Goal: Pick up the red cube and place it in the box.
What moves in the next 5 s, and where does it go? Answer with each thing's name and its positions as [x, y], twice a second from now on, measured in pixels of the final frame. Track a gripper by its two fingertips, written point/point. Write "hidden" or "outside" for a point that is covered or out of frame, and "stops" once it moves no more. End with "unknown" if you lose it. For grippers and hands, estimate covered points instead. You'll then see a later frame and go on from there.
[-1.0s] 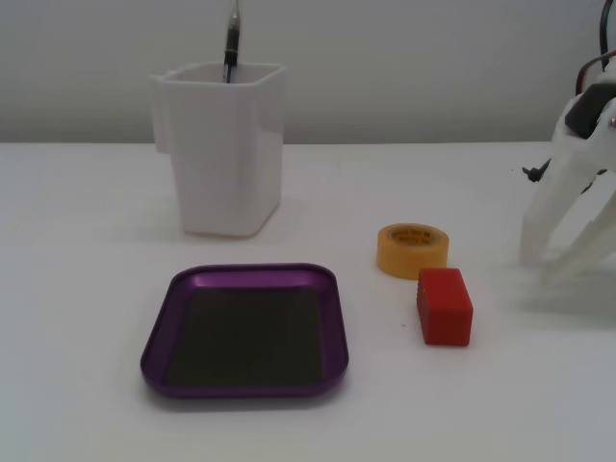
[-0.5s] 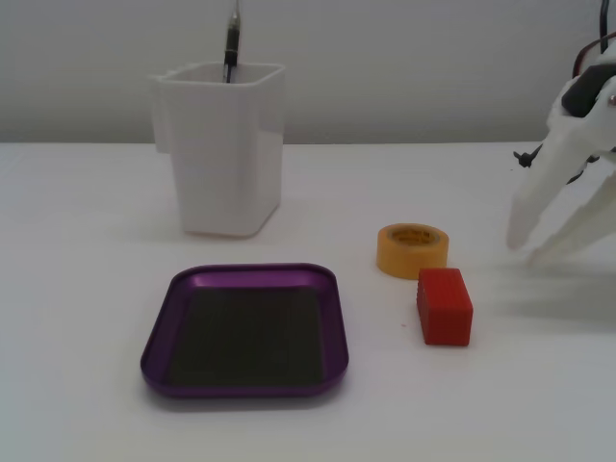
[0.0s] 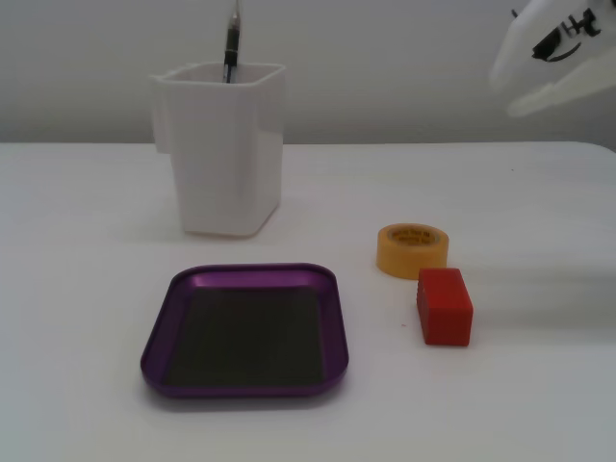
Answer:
red block: [445, 306] [445, 306] [448, 306] [463, 308] [433, 246] [368, 141] [312, 220] [264, 284] [252, 289] [246, 291] [246, 291]
gripper: [500, 150]/[495, 145] [510, 263]/[472, 256] [480, 307]/[424, 303] [489, 328]/[454, 328] [439, 272]/[424, 269] [365, 172]/[352, 162] [280, 215]/[267, 206] [276, 299]/[264, 294] [271, 301]/[242, 289] [292, 134]/[247, 103] [460, 115]/[418, 84]

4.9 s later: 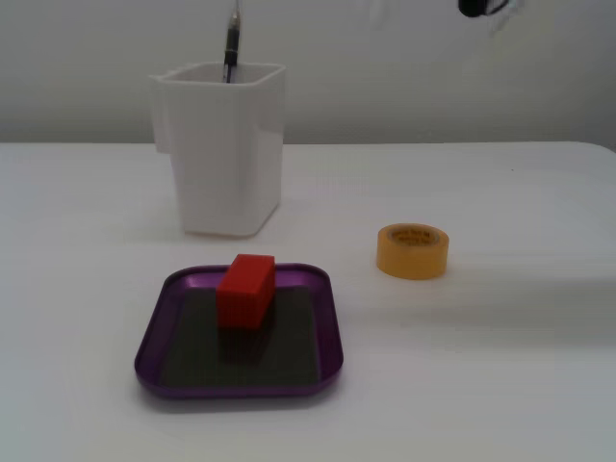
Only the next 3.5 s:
gripper: [430, 91]/[387, 57] [521, 206]/[484, 179] [531, 279]/[495, 257] [542, 302]/[511, 286] [546, 300]/[545, 300] stops

